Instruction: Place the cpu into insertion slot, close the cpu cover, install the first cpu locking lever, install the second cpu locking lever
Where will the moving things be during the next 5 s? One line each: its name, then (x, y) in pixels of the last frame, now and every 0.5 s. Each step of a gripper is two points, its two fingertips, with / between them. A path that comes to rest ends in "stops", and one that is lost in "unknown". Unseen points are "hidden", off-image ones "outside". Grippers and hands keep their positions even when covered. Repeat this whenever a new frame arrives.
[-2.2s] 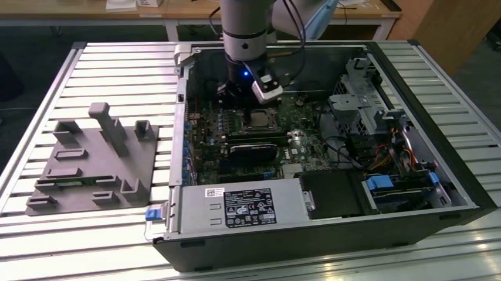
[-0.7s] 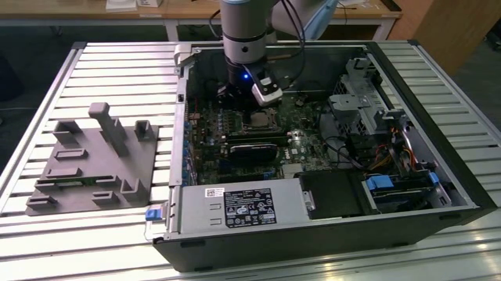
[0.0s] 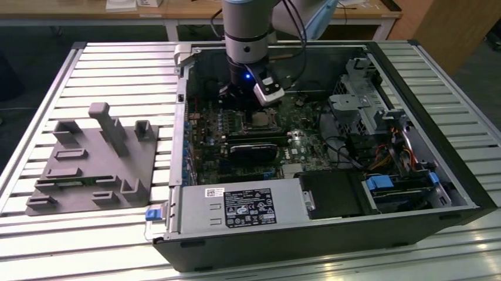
gripper: (250, 124)/(249, 124) (250, 122)/(250, 122) (251, 120)/(251, 120) (257, 120)/(257, 120) (259, 119)/(259, 119) (259, 115)/(259, 115) (260, 111)/(259, 111) stops

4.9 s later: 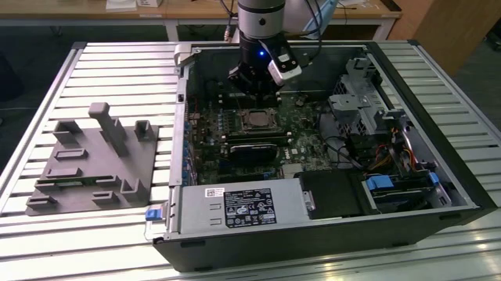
gripper: (260, 111)/(259, 111) (260, 110)/(260, 110) (260, 110)/(259, 110) (258, 110)/(257, 110) (255, 110)/(255, 110) (253, 110)/(253, 110) (251, 110)/(251, 110) (249, 110)/(248, 110) (246, 110)/(246, 110) (243, 111)/(243, 111) (238, 111)/(238, 111)

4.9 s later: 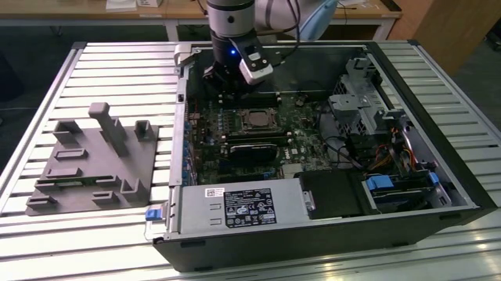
second cpu locking lever: (237, 100) (237, 100) (237, 100) (237, 100) (237, 100) (237, 100) (237, 100) (237, 100) (239, 99) (244, 100) (253, 103)
gripper: (239, 111)/(239, 111) (235, 111)/(235, 111) (234, 108)/(233, 108) (232, 104)/(232, 104) (231, 101)/(230, 101) (229, 98)/(229, 98) (229, 98)/(229, 98) (231, 98)/(230, 98) (235, 98)/(235, 98) (241, 97)/(241, 97) (247, 97)/(247, 97)

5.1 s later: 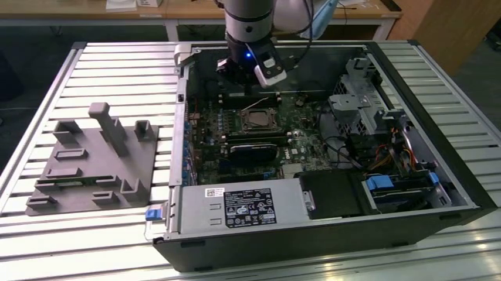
gripper: (248, 97)/(248, 97) (254, 97)/(254, 97) (258, 97)/(258, 97) (258, 97)/(258, 97) (260, 98)/(260, 98) (261, 100)/(261, 100) (261, 102)/(261, 102) stops

